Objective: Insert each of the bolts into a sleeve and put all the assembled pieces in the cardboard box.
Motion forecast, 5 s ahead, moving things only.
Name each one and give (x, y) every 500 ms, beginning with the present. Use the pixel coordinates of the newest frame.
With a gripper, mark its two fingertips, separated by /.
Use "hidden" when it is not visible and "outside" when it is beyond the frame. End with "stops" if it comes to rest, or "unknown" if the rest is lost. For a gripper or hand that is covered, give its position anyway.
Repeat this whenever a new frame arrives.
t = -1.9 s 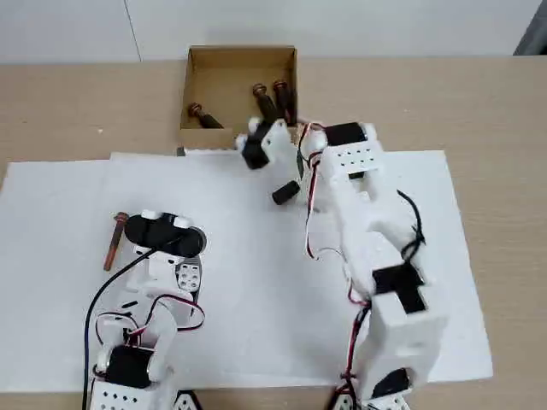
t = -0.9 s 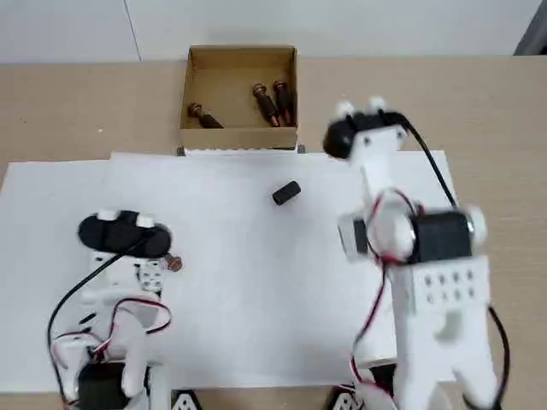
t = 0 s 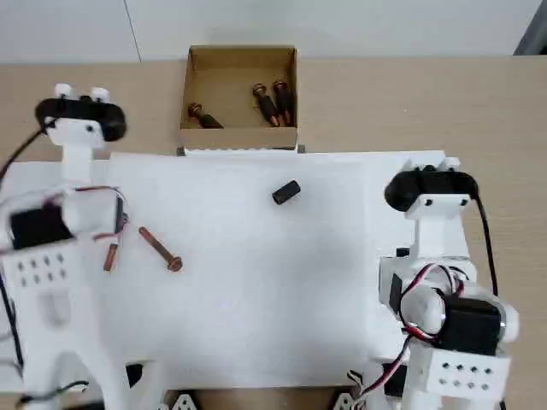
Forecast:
copper bolt: (115, 241) (115, 241) (115, 241) (115, 239) (112, 234) (109, 228) (107, 221) (104, 214) hidden (115, 224) (153, 226)
black sleeve: (403, 258) (414, 259) (415, 259) (414, 258) (413, 256) hidden hidden hidden hidden hidden (318, 227)
left gripper: (118, 220)/(92, 220) (105, 240)/(79, 235) (115, 251)/(89, 243) (116, 245)/(98, 239) (117, 237)/(105, 233) (116, 227)/(105, 224) (115, 217)/(103, 214) (114, 207)/(101, 204) (110, 206)/(98, 206) (114, 207)/(102, 208) (154, 209)/(142, 214)
right gripper: (396, 263)/(412, 263) (405, 264)/(422, 265) (406, 264)/(423, 265) (406, 263)/(423, 264) (404, 261)/(422, 262) (406, 262)/(423, 263) (408, 264)/(425, 264) (410, 266)/(427, 266) (399, 260)/(417, 258) (372, 247)/(388, 243) (329, 238)/(344, 231)

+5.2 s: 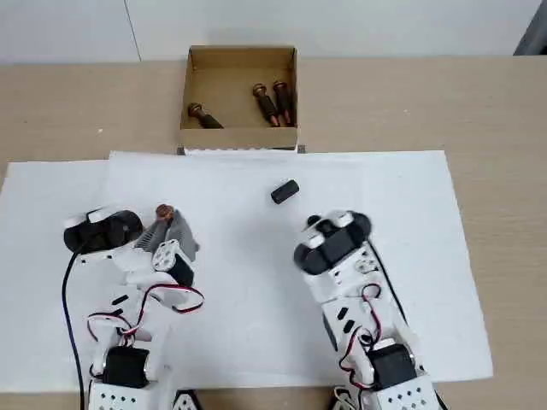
copper bolt: (178, 227) (197, 218) (232, 228) (243, 239) (254, 250) (264, 261) (268, 263) hidden hidden hidden (338, 197)
black sleeve: (318, 227) (270, 261) (268, 263) hidden hidden hidden hidden hidden hidden hidden (325, 167)
left gripper: (178, 210)/(167, 216) (193, 200)/(183, 208) (232, 209)/(220, 217) (242, 220)/(231, 228) (253, 231)/(241, 239) (264, 242)/(251, 249) (268, 244)/(255, 250) (273, 228)/(228, 225) (241, 227)/(209, 225) (208, 225)/(191, 225) (188, 225)/(179, 225)
right gripper: (311, 235)/(326, 226) (265, 267)/(278, 256) (263, 270)/(276, 259) (263, 270)/(276, 259) (263, 270)/(276, 259) (263, 270)/(276, 259) (263, 269)/(276, 258) (263, 269)/(276, 258) (288, 242)/(302, 233) (313, 215)/(329, 209) (316, 170)/(333, 165)

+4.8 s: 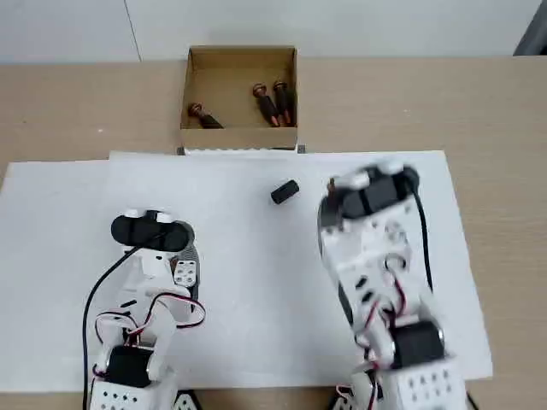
copper bolt: (338, 197) hidden hidden hidden (244, 107) (248, 106) stops
black sleeve: (337, 196) (308, 122) hidden hidden (240, 102) (245, 102) stops
right gripper: (327, 199)/(344, 194) (300, 126)/(316, 120) (267, 101)/(281, 93) (241, 101)/(254, 92) (236, 103)/(254, 89) (248, 108)/(269, 93) (258, 131)/(283, 121) (258, 159)/(290, 156) (258, 177)/(296, 175) (260, 186)/(303, 184) (267, 184)/(308, 188)

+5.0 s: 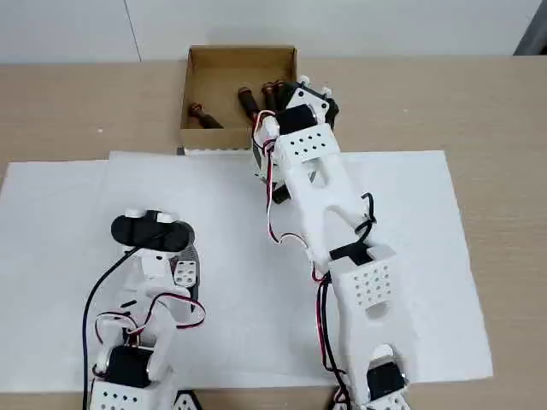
black sleeve: (285, 192) (285, 192) (285, 192) (285, 192) (285, 192) (286, 191) hidden (368, 148) (398, 229) (395, 267) (401, 268)
left gripper: (188, 225)/(179, 225) (188, 225)/(179, 225) (188, 225)/(179, 225) (188, 225)/(179, 225) (188, 225)/(179, 225) (188, 225)/(179, 225) (188, 225)/(179, 225) (167, 225)/(157, 225) (154, 226)/(137, 229) (159, 244)/(128, 255) (162, 250)/(136, 259)
right gripper: (267, 184)/(308, 188) (268, 185)/(309, 188) (266, 183)/(306, 187) (265, 185)/(300, 193) (271, 185)/(295, 197) (277, 184)/(293, 199) (284, 124)/(299, 131) (358, 149)/(376, 156) (386, 229)/(404, 238) (382, 267)/(402, 278) (388, 268)/(408, 279)

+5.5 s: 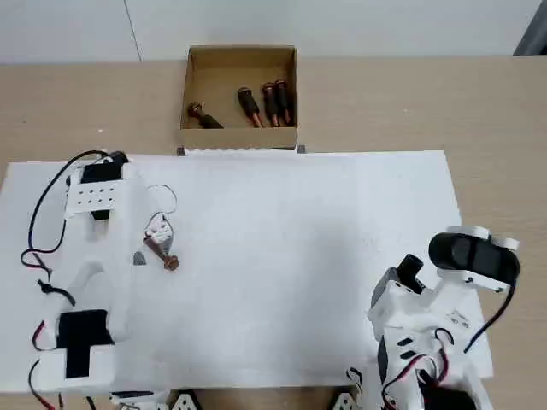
copper bolt: (161, 249) (156, 254) (165, 237) (151, 225) (138, 229) (147, 241) stops
left gripper: (166, 255)/(144, 264) (167, 257)/(157, 266) (174, 243)/(163, 248) (157, 225)/(150, 238) (142, 221)/(139, 236) (146, 211)/(136, 240) (159, 196)/(126, 223) (165, 242)/(123, 237) (150, 253)/(126, 234) (137, 254)/(133, 228) (153, 259)/(151, 232)

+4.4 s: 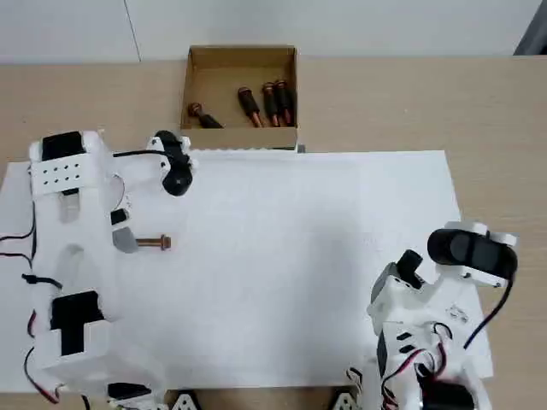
copper bolt: (146, 243) (146, 243) (143, 237) (149, 235) hidden hidden (169, 173) hidden (167, 229) (212, 218) (229, 221)
black sleeve: (408, 265) (408, 265) (408, 265) (408, 264) (409, 262) (403, 259) (398, 257) (369, 243) (320, 228) (280, 244) (267, 254)
left gripper: (133, 252)/(129, 226) (154, 262)/(151, 232) (152, 244)/(150, 231) (161, 240)/(159, 228) (173, 221)/(168, 210) (180, 188)/(170, 182) (172, 172)/(159, 172) (161, 193)/(147, 198) (168, 210)/(154, 220) (213, 201)/(199, 211) (231, 202)/(217, 213)
right gripper: (394, 264)/(415, 276) (394, 264)/(415, 276) (394, 264)/(415, 276) (394, 264)/(415, 275) (396, 263)/(416, 270) (391, 262)/(412, 265) (386, 261)/(408, 263) (358, 248)/(379, 248) (311, 236)/(331, 230) (272, 253)/(290, 244) (260, 262)/(276, 251)

